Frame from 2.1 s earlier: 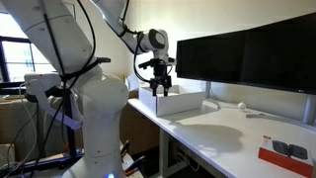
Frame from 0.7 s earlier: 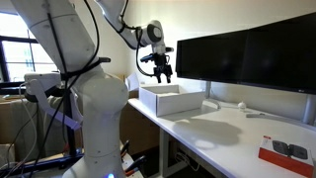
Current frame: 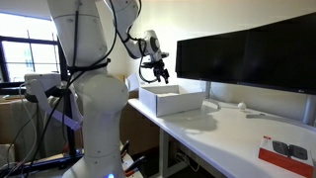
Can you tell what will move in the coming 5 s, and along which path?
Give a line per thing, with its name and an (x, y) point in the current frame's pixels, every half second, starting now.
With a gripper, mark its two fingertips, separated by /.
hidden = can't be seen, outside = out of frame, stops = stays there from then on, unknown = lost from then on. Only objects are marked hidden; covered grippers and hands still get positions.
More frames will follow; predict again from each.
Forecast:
gripper: (167, 83)/(160, 82) (167, 83)/(161, 82) (170, 86)/(164, 84) (174, 89)/(168, 87) (176, 91)/(171, 89) (173, 95)/(169, 93) (172, 100)/(168, 98) (171, 97)/(167, 94) (170, 97)/(166, 94) (168, 95)/(166, 94) (165, 86)/(164, 86)

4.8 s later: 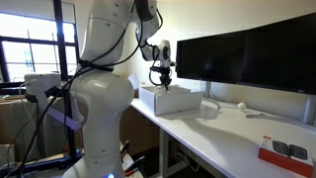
white cloth: (169, 95) (168, 91) (167, 89) (166, 85) (164, 81) (163, 75) (165, 69) (173, 65) (183, 64) (190, 68) (192, 81)
gripper: (167, 90)/(165, 89) (164, 84)/(162, 84) (163, 79)/(162, 79) (164, 74)/(162, 74) (162, 71)/(161, 70) (160, 64)/(158, 64) (162, 58)/(161, 58) (171, 52)/(169, 53) (181, 49)/(179, 49) (188, 52)/(186, 53) (191, 66)/(189, 67)

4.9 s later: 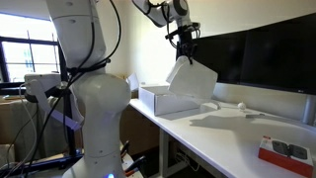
white cloth: (193, 80) (191, 91) (191, 101) (190, 112) (193, 116) (205, 99) (208, 101) (207, 107) (208, 113) (213, 118) (216, 122)
gripper: (191, 64)/(189, 64) (191, 78)/(189, 78) (191, 87)/(188, 87) (187, 105)/(185, 105) (190, 110)/(188, 109) (206, 87)/(204, 87) (210, 89)/(207, 89) (209, 100)/(206, 100) (213, 110)/(210, 109) (220, 115)/(217, 114) (224, 120)/(221, 118)

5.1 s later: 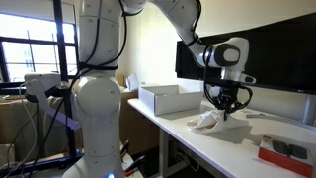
white cloth: (216, 122) (216, 126) (216, 127) (216, 127) (216, 127) (217, 128) stops
gripper: (224, 120)/(221, 119) (227, 122)/(218, 118) (233, 115)/(216, 109) (218, 107)/(203, 102) (209, 122)/(194, 115) (209, 130)/(195, 121) (213, 124)/(198, 117) (226, 112)/(209, 107) (222, 121)/(205, 115) (220, 129)/(204, 123) (216, 136)/(200, 129)

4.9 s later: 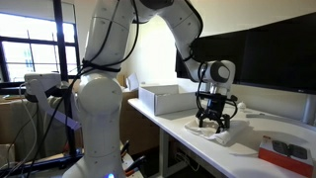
gripper: (217, 136)/(201, 129) (218, 136)/(202, 130) (224, 101)/(209, 99) (223, 100)/(208, 99) (227, 110)/(212, 108) (235, 121)/(217, 119) (234, 134)/(216, 130) (236, 134)/(219, 130) (246, 119)/(227, 117) (235, 125)/(218, 118) (223, 126)/(207, 119)

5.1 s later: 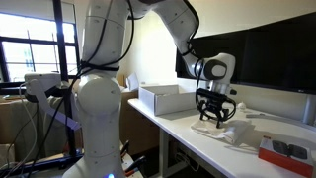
gripper: (218, 127)/(202, 120) (214, 127)/(200, 120) (215, 113)/(200, 109) (212, 92)/(198, 92) (211, 88)/(197, 89) (215, 94)/(200, 94) (217, 108)/(202, 106) (212, 113)/(198, 111) (224, 116)/(209, 114) (236, 124)/(219, 121) (234, 134)/(217, 129)

